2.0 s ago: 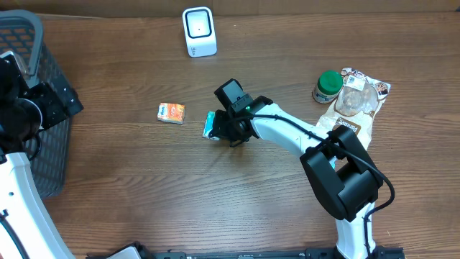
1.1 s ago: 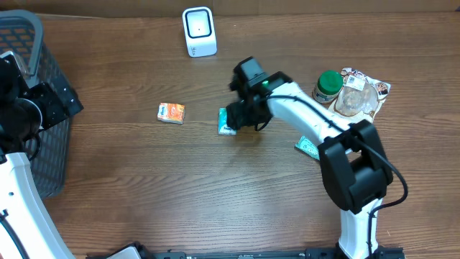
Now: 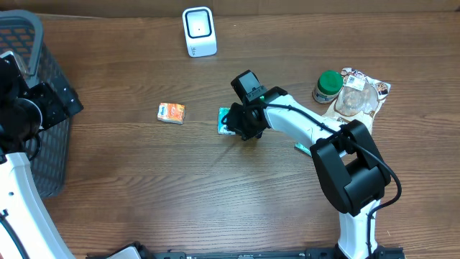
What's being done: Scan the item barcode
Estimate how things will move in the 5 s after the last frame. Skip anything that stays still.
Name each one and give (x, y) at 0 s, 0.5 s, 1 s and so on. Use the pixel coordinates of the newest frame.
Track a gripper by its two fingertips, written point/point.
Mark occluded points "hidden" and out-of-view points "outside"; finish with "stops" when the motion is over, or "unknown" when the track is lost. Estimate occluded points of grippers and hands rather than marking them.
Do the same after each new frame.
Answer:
small teal tissue pack: (228, 122) (227, 125) (214, 99) (214, 95) (221, 88) (225, 82) (226, 85) (238, 104) hidden hidden (205, 11)
robot's right gripper: (231, 128)/(236, 131) (232, 132)/(232, 132) (222, 108)/(222, 108) (222, 104)/(222, 104) (228, 99)/(228, 99) (232, 94)/(232, 94) (232, 93)/(232, 93) (246, 113)/(246, 113) (258, 41)/(258, 41) outside (212, 22)/(213, 22)

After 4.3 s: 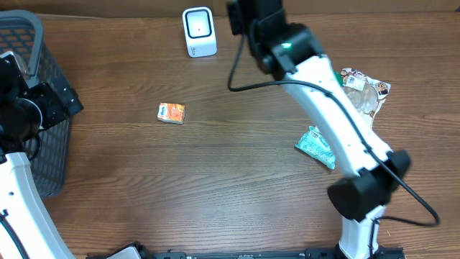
small teal tissue pack: hidden (208, 6) (201, 19) (200, 20) (205, 31) (285, 74) (316, 93) (330, 104) (339, 111) hidden (341, 110)
robot's right gripper: outside (218, 10)/(218, 9) (211, 22)/(212, 21) (210, 23)/(210, 23) (211, 36)/(211, 36) (297, 87)/(297, 87) (357, 103)/(357, 104) (342, 101)/(358, 108) (298, 87)/(328, 101) (215, 81)/(246, 81) (181, 106)/(197, 106)

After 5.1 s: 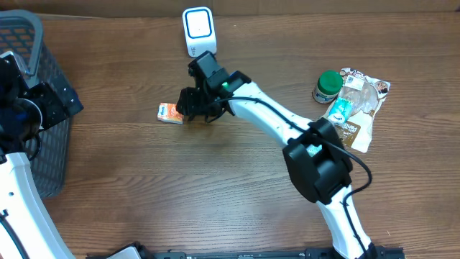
small orange tissue pack: (171, 113) (171, 113) (170, 113) (177, 121) (186, 141) (192, 150) (196, 148) (201, 146) (203, 145) (202, 136) (202, 132)
robot's right gripper: (179, 109)/(195, 109) (176, 115)/(184, 116) (181, 117)/(182, 117) (186, 122)/(186, 122) (195, 150)/(195, 150) (218, 139)/(226, 137) (205, 150)/(218, 146) (196, 134)/(207, 131) (188, 147)/(191, 145) (213, 149)/(215, 148) (208, 124)/(213, 122)

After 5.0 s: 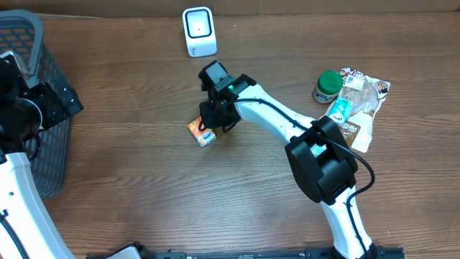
small orange tissue pack: (202, 132) (203, 133) (203, 133) (203, 134) (208, 114) (211, 89) (218, 80) (228, 79) (240, 83) hidden hidden
robot's right gripper: (208, 124)/(213, 122) (215, 119)/(229, 119) (209, 138)/(218, 139) (211, 140)/(211, 141) (216, 116)/(216, 116) (220, 98)/(220, 98) (227, 89)/(227, 89) (229, 96)/(229, 97) (248, 89)/(248, 89) (240, 23)/(240, 23) (239, 15)/(239, 15)

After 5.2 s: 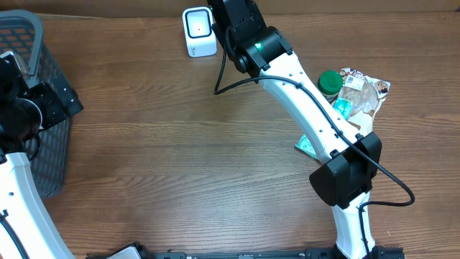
small teal tissue pack: (341, 110) (341, 110) (341, 110) (341, 110) (341, 110) (341, 110) (341, 110) (341, 110) (338, 111) (336, 112) (327, 109)
small orange tissue pack: hidden hidden hidden (205, 18) (201, 20) (198, 23) (201, 11) (317, 60) (319, 95) (321, 129) (305, 125)
robot's right gripper: (239, 16)/(239, 16) (232, 6)/(233, 6) (220, 6)/(220, 6) (213, 22)/(213, 22) (210, 23)/(210, 23) (204, 23)/(204, 23) (230, 24)/(230, 23) (335, 75)/(335, 75) (357, 115)/(357, 115) (341, 120)/(345, 122) (344, 115)/(362, 123)

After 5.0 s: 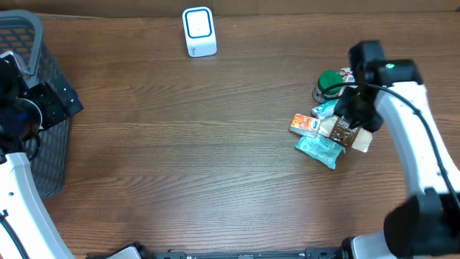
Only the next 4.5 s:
robot's left gripper: (34, 116)/(76, 93) (34, 116)/(76, 93) (34, 116)/(76, 93) (34, 116)/(76, 93) (34, 116)/(76, 93) (34, 116)/(76, 93) (34, 116)/(76, 93) (34, 116)/(76, 93) (34, 116)/(76, 93) (48, 110)/(90, 90)
robot's right gripper: (344, 115)/(362, 123) (353, 121)/(397, 139) (371, 137)/(416, 155) (355, 108)/(399, 119) (328, 128)/(366, 125) (322, 143)/(358, 139) (321, 146)/(356, 143) stops

